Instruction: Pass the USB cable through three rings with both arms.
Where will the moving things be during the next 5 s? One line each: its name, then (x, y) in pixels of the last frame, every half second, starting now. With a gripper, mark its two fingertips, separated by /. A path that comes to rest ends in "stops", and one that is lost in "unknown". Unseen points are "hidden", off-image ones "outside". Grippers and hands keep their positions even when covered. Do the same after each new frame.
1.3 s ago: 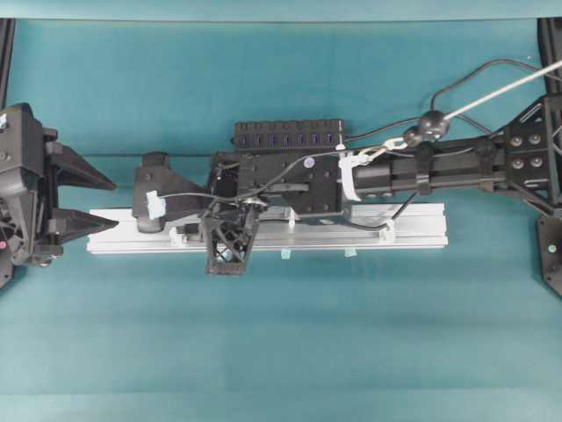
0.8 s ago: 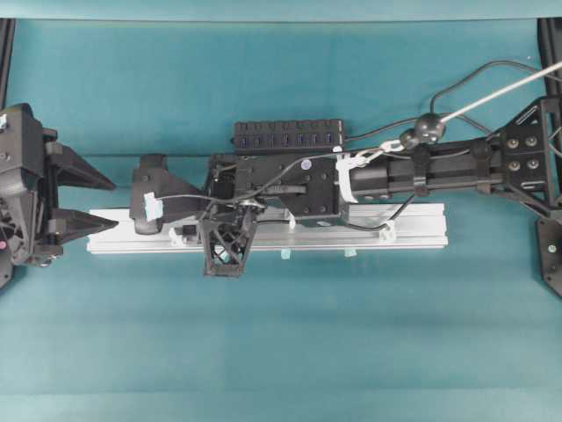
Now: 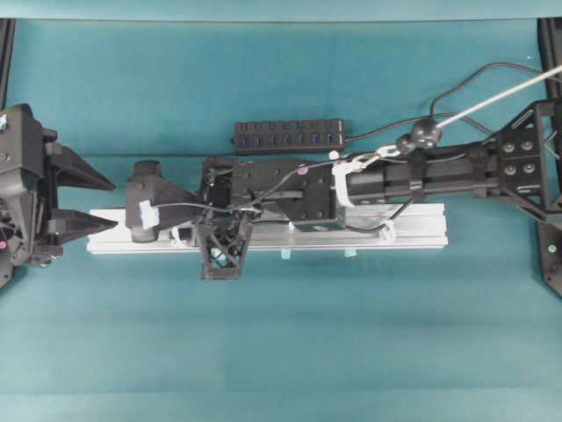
robot's left gripper: (113, 184)/(116, 225) (108, 184)/(110, 225) (117, 194)/(119, 233) (138, 203)/(141, 245) (164, 217)/(166, 258) (163, 217)/(166, 257) (145, 211)/(148, 250) (154, 211)/(157, 250) (165, 217)/(168, 245) (166, 226)/(167, 238) (166, 227)/(167, 239)
robot's right gripper: (203, 240)/(203, 238) (190, 240)/(190, 238) (185, 240)/(185, 238) (185, 240)/(185, 238) (185, 240)/(185, 238) (185, 240)/(185, 238) (184, 240)/(185, 238) (183, 239)/(183, 237) (183, 239)/(183, 237) (183, 239)/(183, 237) (183, 251)/(185, 233)

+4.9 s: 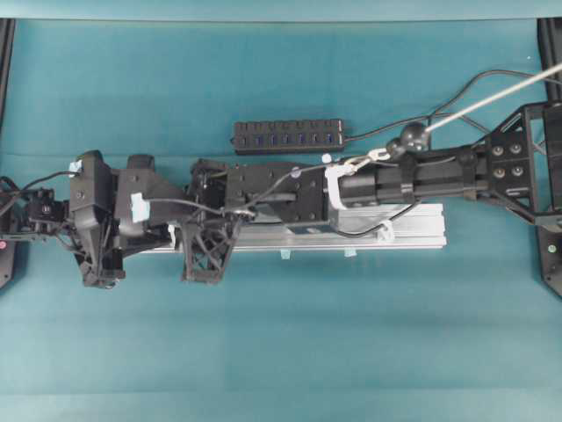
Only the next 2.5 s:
black USB cable: (360, 234) (357, 234) (350, 233) (345, 229) (339, 226) (337, 225)
robot's left gripper: (166, 227)/(167, 239) (162, 226)/(163, 239) (139, 231)/(140, 244) (130, 226)/(130, 238) (116, 219)/(116, 233) (116, 216)/(116, 230)
robot's right gripper: (182, 242)/(183, 236) (184, 264)/(188, 210) (207, 255)/(212, 201) (227, 234)/(235, 179) (240, 227)/(247, 169) (269, 217)/(277, 159)

